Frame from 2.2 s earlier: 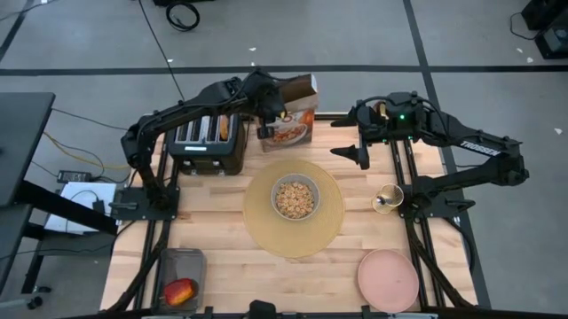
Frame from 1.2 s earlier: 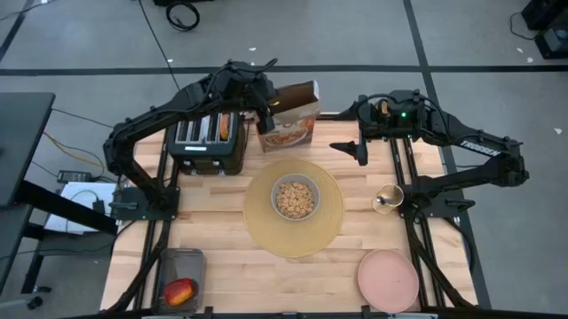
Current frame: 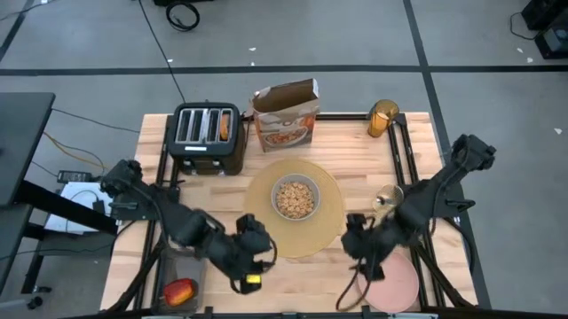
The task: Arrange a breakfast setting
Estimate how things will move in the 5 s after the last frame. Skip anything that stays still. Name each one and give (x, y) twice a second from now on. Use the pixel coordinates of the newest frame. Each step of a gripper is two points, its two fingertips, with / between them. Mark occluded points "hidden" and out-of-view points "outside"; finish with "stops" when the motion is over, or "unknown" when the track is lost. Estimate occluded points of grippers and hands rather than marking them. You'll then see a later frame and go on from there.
pink plate: (388, 281) (388, 281) (387, 279) (375, 276) (346, 276) (326, 269) (318, 257) (304, 249) (269, 245) (254, 238) (253, 239)
robot's left gripper: (271, 249)/(273, 264) (293, 261)/(297, 275) (294, 271)/(297, 286) (290, 277)/(290, 292) (307, 271)/(304, 290) (315, 278)/(310, 294) (312, 283)/(311, 284) (298, 276)/(298, 277) (265, 277)/(264, 278) (259, 262)/(259, 263) (259, 264)/(259, 268)
robot's right gripper: (349, 270)/(343, 244) (356, 288)/(369, 275) (358, 290)/(366, 285) (362, 292)/(363, 292) (360, 304)/(359, 303) (344, 295)/(343, 295) (339, 287)/(339, 286) (345, 294)/(341, 284) (349, 291)/(347, 279) stops

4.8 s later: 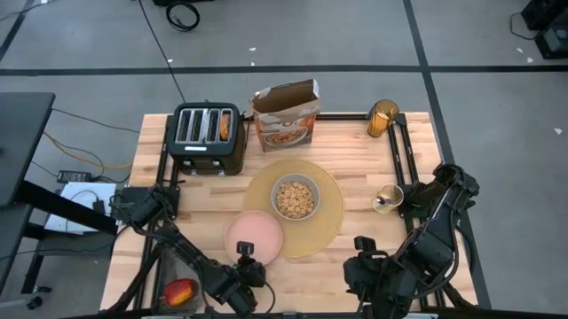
bagel half: (225, 128) (225, 128) (225, 128) (225, 128) (225, 128) (225, 128) (225, 128) (226, 129) (225, 129) (222, 114) (211, 144)
robot's left gripper: (259, 262)/(259, 265) (261, 263)/(261, 270) (240, 266)/(243, 275) (225, 177)/(233, 184) (198, 121)/(218, 124) (211, 108)/(228, 110) (217, 122)/(232, 123) (224, 121)/(234, 121) (222, 121)/(226, 121) (216, 109)/(220, 109) (201, 130)/(203, 131)
robot's right gripper: (347, 292)/(346, 280) (348, 292)/(346, 280) (337, 287)/(336, 275) (318, 267)/(320, 250) (296, 260)/(301, 239) (295, 253)/(299, 232) (298, 253)/(302, 232) (298, 256)/(302, 235) (299, 258)/(302, 238) (300, 261)/(303, 240) (297, 254)/(300, 235)

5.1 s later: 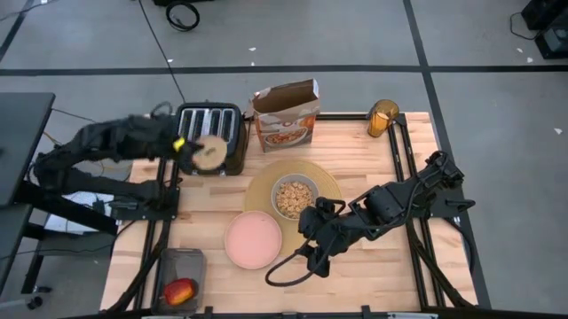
bagel half: (209, 152) (224, 193) (240, 234) (249, 240) (253, 241) stops
robot's left gripper: (203, 145)/(205, 146) (235, 213)/(237, 215) (239, 234)/(241, 236) (245, 230)/(246, 232) (248, 232)/(251, 235) (240, 227)/(246, 234) (247, 216)/(248, 224) stops
robot's right gripper: (295, 252)/(299, 233) (292, 249)/(296, 231) (290, 247)/(295, 228) (291, 248)/(295, 230) (291, 250)/(295, 231) (331, 226)/(340, 211) (367, 211)/(380, 204) (376, 203)/(389, 196) (381, 200)/(385, 198) stops

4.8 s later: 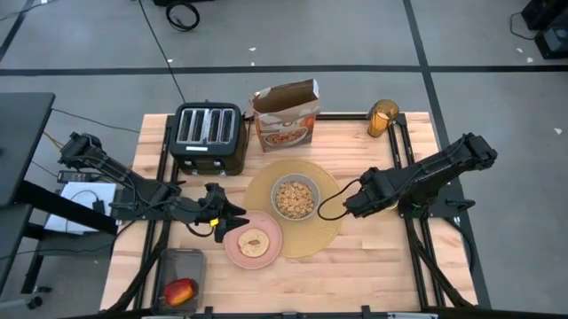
spoon with purple handle: hidden hidden (360, 197) (360, 185) (356, 178) (345, 192) (326, 220) (312, 228) (311, 215) (311, 165) (307, 154)
clear yellowish cup: (388, 198) hidden (359, 206) (359, 200) (359, 197) (359, 197) (359, 197) hidden hidden (359, 197) (359, 197)
robot's left gripper: (248, 213)/(250, 221) (248, 213)/(250, 221) (248, 214)/(249, 222) (247, 217)/(248, 225) (276, 194)/(279, 202) (322, 185)/(326, 195) (327, 205)/(327, 215) (321, 222)/(319, 229) (321, 216)/(321, 217) (319, 163)/(319, 165) (314, 149)/(314, 150)
robot's right gripper: (383, 200)/(384, 199) (375, 196)/(376, 196) (376, 186)/(376, 185) (374, 168)/(374, 168) (364, 157)/(364, 157) (351, 172)/(351, 171) (331, 204)/(331, 204) (318, 211)/(317, 211) (318, 211)/(314, 205) (332, 184)/(335, 162) (305, 168)/(315, 153)

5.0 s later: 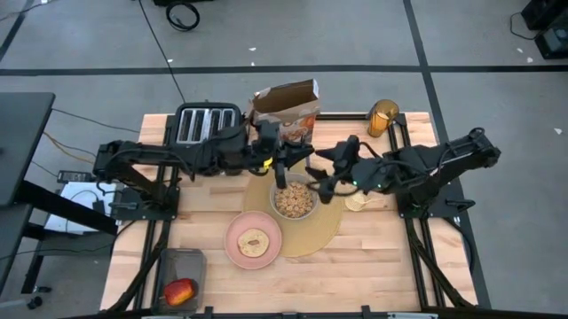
spoon with purple handle: (307, 154) (305, 154) (315, 156) (328, 184) (337, 193) (349, 184) (351, 189) (335, 197) (335, 198) (330, 199) (329, 200)
clear yellowish cup: (359, 197) (359, 197) (359, 197) (359, 197) (359, 197) (364, 197) (373, 198) stops
robot's left gripper: (314, 149)/(314, 150) (313, 144)/(313, 146) (293, 139)/(296, 148) (239, 153)/(240, 165) (235, 174)/(234, 187) (227, 194)/(224, 208) (216, 198)/(213, 213) (218, 193)/(216, 207) (219, 189)/(218, 203) stops
robot's right gripper: (305, 168)/(315, 153) (299, 158)/(303, 152) (306, 158)/(308, 155) (325, 206)/(328, 205) (336, 194)/(339, 194) (350, 190)/(353, 190) (345, 193)/(348, 192) (334, 203)/(337, 202) (332, 203)/(336, 203) (328, 205)/(332, 205) (317, 193)/(330, 189)

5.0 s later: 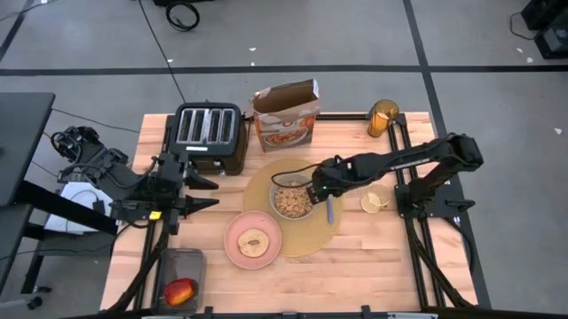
robot's left gripper: (221, 187)/(219, 201) (220, 183)/(219, 197) (223, 171)/(223, 183) (224, 160)/(228, 170) (221, 167)/(225, 177) (221, 173)/(224, 182) (220, 171)/(224, 181) (221, 179)/(223, 189) stops
robot's right gripper: (317, 193)/(330, 189) (312, 173)/(322, 164) (304, 181)/(310, 171) (303, 178)/(308, 166) (302, 220)/(299, 206) (313, 228)/(308, 215) (313, 209)/(311, 194) (359, 130)/(371, 123) (372, 117)/(382, 112) (372, 118)/(377, 116) (376, 118)/(376, 118)

